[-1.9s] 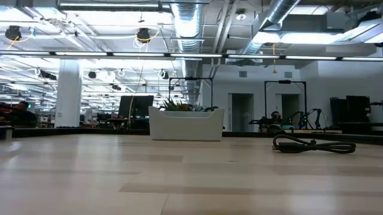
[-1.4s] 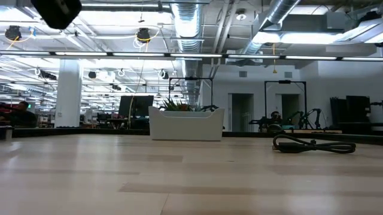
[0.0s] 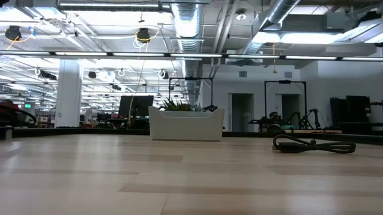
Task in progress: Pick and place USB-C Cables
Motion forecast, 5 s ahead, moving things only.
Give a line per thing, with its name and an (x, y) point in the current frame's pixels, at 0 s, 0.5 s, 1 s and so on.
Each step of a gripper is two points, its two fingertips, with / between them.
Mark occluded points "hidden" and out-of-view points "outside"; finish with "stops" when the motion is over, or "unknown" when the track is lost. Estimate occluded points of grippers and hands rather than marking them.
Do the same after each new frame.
white coiled USB-C cable: hidden hidden hidden hidden hidden hidden hidden hidden (192, 25) (203, 48) (205, 84)
robot's left gripper: outside outside outside outside outside outside outside outside outside outside (140, 7)/outside
robot's right gripper: outside outside outside outside outside outside outside outside outside (191, 33)/(191, 33) (197, 73)/(197, 74)

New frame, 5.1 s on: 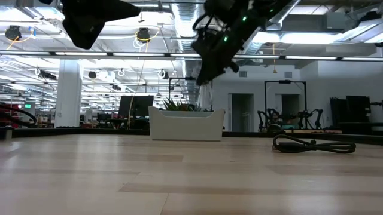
white coiled USB-C cable: (205, 91) (202, 103) (194, 113) (190, 118) (192, 120) (194, 122) (194, 122) (194, 122) hidden hidden hidden
white plastic bin: (186, 125) (186, 125) (186, 125) (186, 125) (188, 125) (189, 125) (189, 125) (190, 125) (192, 125) stops
robot's left gripper: (139, 9)/outside (137, 12)/outside (136, 16)/outside (136, 17)/outside (136, 19)/outside (135, 26)/outside (135, 26)/outside (135, 26)/outside (132, 33)/(128, 3) (131, 34)/(126, 2) (134, 21)/outside
robot's right gripper: (197, 82)/(197, 82) (192, 97)/(192, 97) (185, 112)/(185, 112) (188, 124)/(188, 124) (192, 126)/(192, 126) (191, 128)/(192, 128) (192, 128)/(192, 128) (191, 128)/(192, 128) (190, 137)/(192, 136) (190, 136)/(195, 135) (181, 79)/(187, 84)

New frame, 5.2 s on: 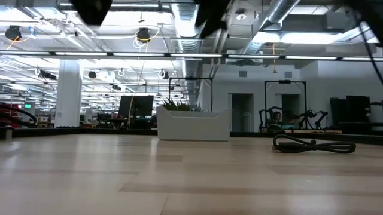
robot's left gripper: outside outside outside outside outside outside outside outside outside (184, 28)/(186, 3) (239, 77)/(246, 67)
robot's right gripper: (194, 30)/(199, 41) outside outside outside outside outside outside outside outside outside outside

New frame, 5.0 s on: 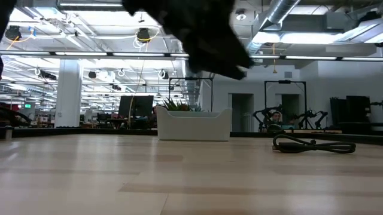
black coiled USB-C cable: (314, 145) (314, 145) (314, 144) (305, 144) (244, 138) (170, 105) (142, 73) (142, 54) (149, 42) hidden hidden
robot's left gripper: (239, 77)/(246, 67) (299, 113)/(310, 116) (290, 148)/(299, 154) (288, 151)/(290, 152) (240, 141)/(240, 142) (143, 115)/(142, 115) (130, 68)/(130, 67) (130, 63)/(130, 61) (138, 52)/(138, 50) (155, 16)/(154, 13) outside
robot's right gripper: outside outside outside outside outside outside outside outside (260, 12)/(258, 37) (223, 25)/(221, 42) (218, 4)/(216, 23)

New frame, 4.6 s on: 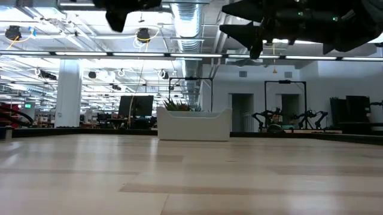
robot's left gripper: (160, 3)/(159, 0) (166, 3)/(166, 0) outside outside outside outside outside outside outside (201, 2)/outside (177, 10)/outside
robot's right gripper: (223, 11)/(220, 30) (213, 3)/(212, 23) outside outside outside outside outside outside outside outside outside

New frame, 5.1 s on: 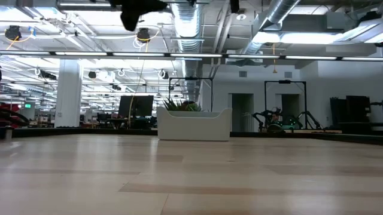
black coiled USB-C cable: (192, 1) (197, 36) (201, 71) (205, 100) hidden hidden hidden hidden hidden hidden hidden
robot's left gripper: (169, 6)/outside outside outside (144, 4)/outside (140, 5)/outside (140, 7)/outside (139, 8)/outside (140, 6)/outside outside (86, 2)/outside (85, 29)/(76, 15)
robot's right gripper: outside (204, 34)/(205, 34) (202, 85)/(203, 85) (201, 107)/(201, 107) (204, 125)/(204, 124) (205, 130)/(205, 129) (204, 131)/(204, 129) (200, 102)/(202, 101) outside/(214, 9) (248, 5)/(247, 20) (271, 33)/(269, 48)

